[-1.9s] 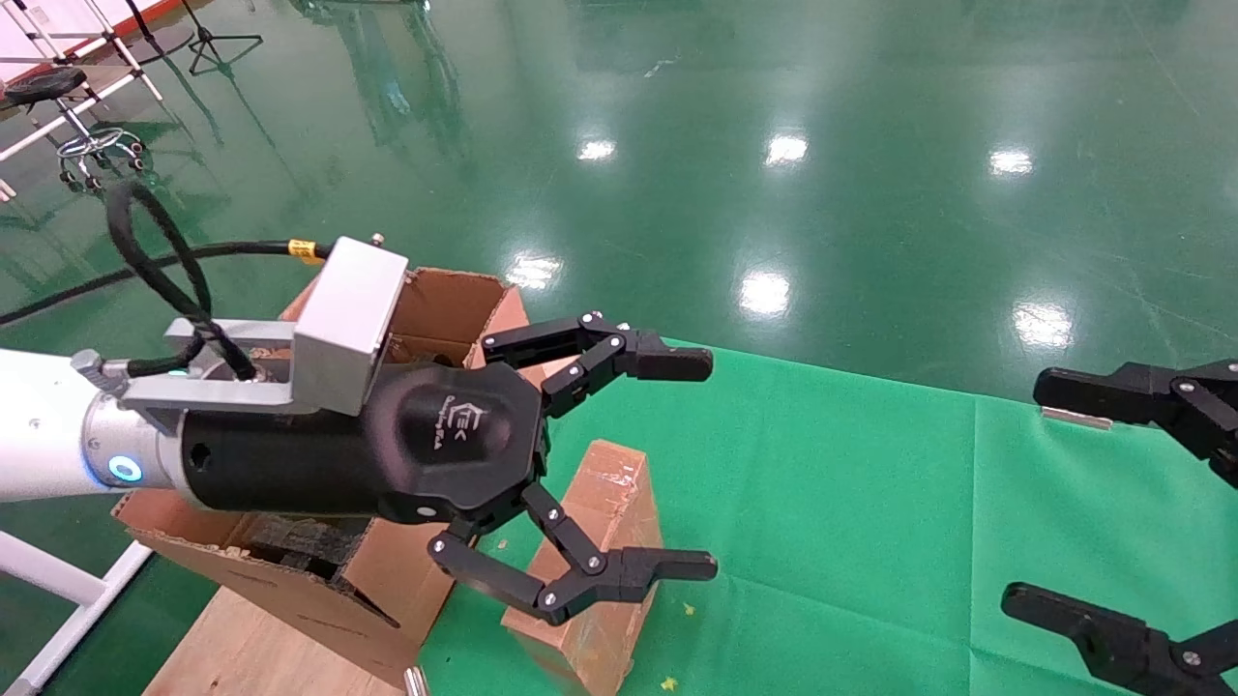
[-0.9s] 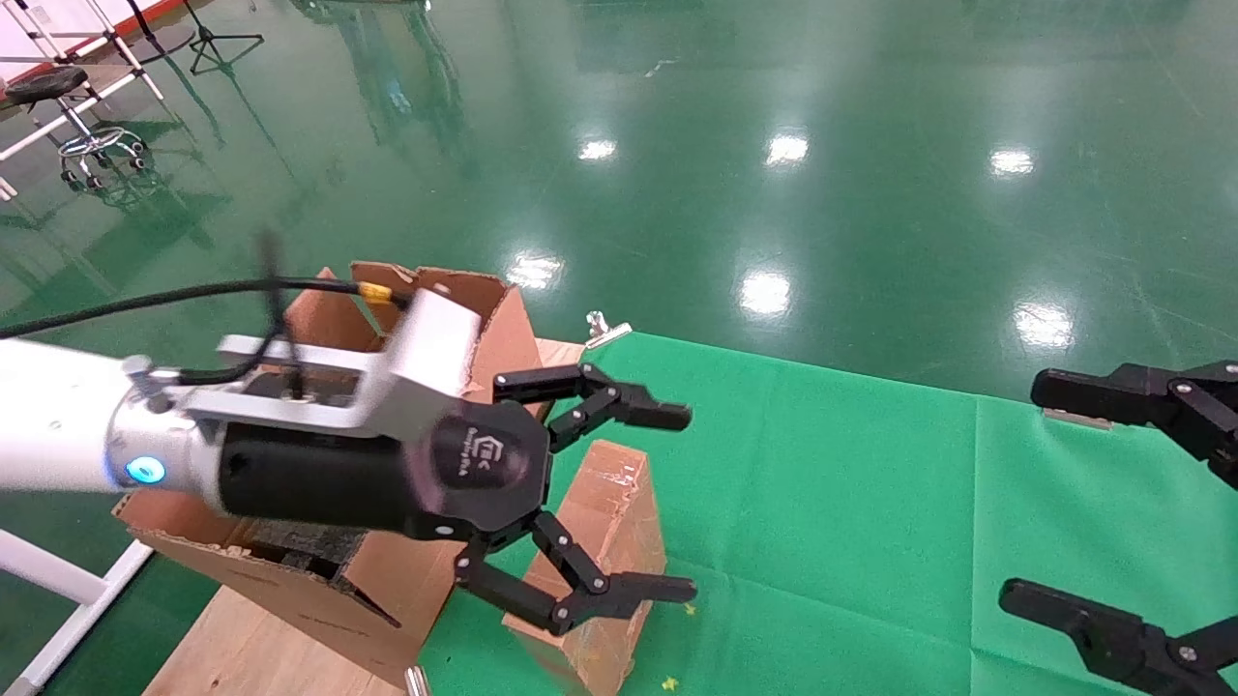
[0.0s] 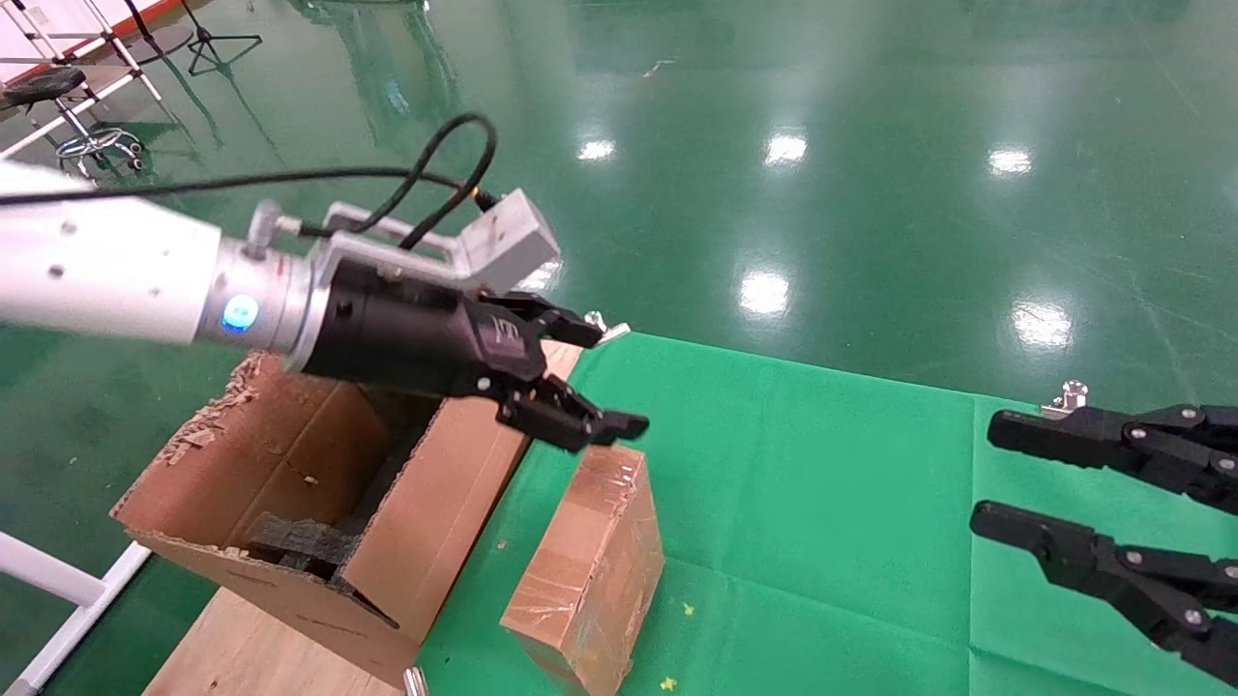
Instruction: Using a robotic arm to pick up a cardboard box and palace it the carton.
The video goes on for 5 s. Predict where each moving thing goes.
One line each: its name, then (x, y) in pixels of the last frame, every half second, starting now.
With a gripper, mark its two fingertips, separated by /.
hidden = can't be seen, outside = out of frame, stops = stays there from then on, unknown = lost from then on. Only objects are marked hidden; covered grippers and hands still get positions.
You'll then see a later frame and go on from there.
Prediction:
small taped cardboard box: (586, 566) (586, 566) (586, 566) (586, 566) (579, 537) (562, 464) (545, 392) (384, 241) (255, 340) (260, 414) (283, 448)
robot's left gripper: (640, 446)/(617, 362) (650, 462)/(603, 402) (651, 524)/(598, 468) (650, 537)/(599, 477) (649, 535)/(601, 479) (645, 527)/(611, 487) (605, 390)/(588, 372) (448, 172)/(432, 159) (296, 273)/(281, 262) (268, 356)/(254, 347) (295, 417)/(282, 409)
robot's right gripper: (1183, 595)/(1197, 478) (1170, 547)/(1174, 512) (1170, 534)/(1171, 524) (1170, 534)/(1171, 523) (1170, 538)/(1173, 519) (1175, 573)/(1185, 492) (1204, 631)/(1221, 460) (1228, 663)/outside stops

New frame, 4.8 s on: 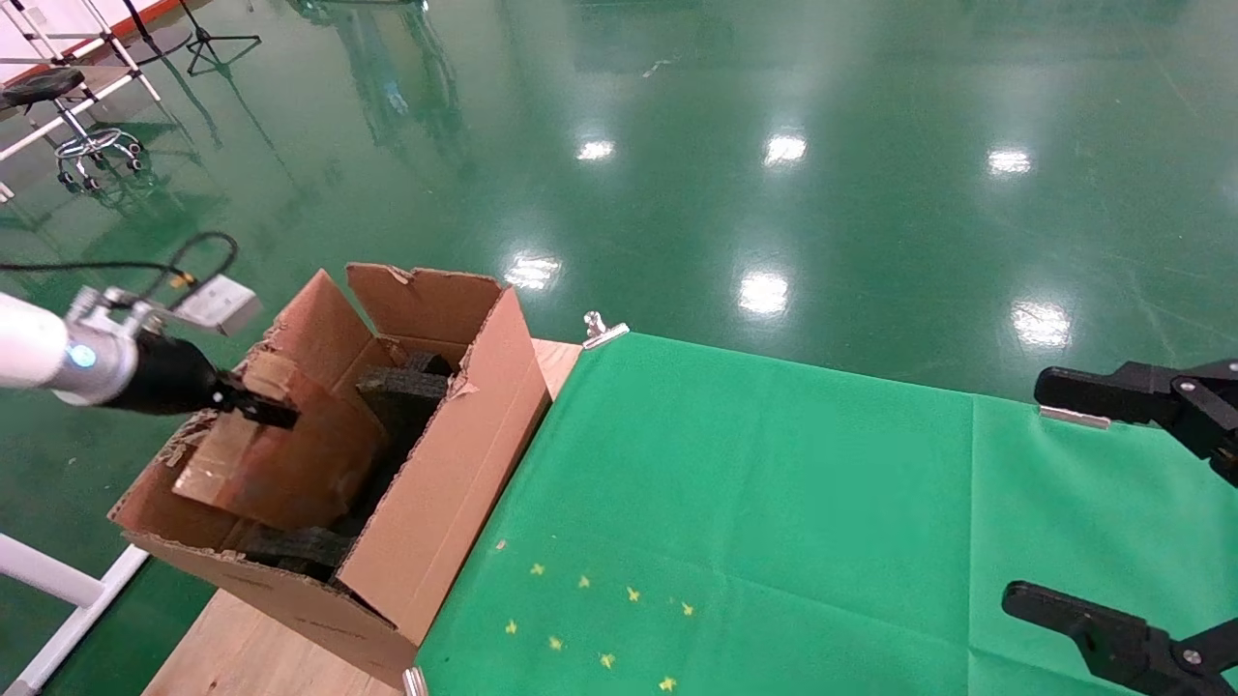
small taped cardboard box: (281, 445) (287, 452) (312, 470) (356, 499) (356, 499) (356, 499) (356, 499) (356, 499) hidden hidden hidden
robot's left gripper: (287, 396)/(274, 387) (298, 427)/(285, 419) (299, 431)/(280, 419) (316, 409)/(281, 385) (341, 324)/(296, 288) (384, 326)/(342, 284) (497, 341)/(465, 290) (595, 373)/(569, 304) (671, 441)/(656, 334) (706, 567)/(709, 389) (705, 561)/(707, 387)

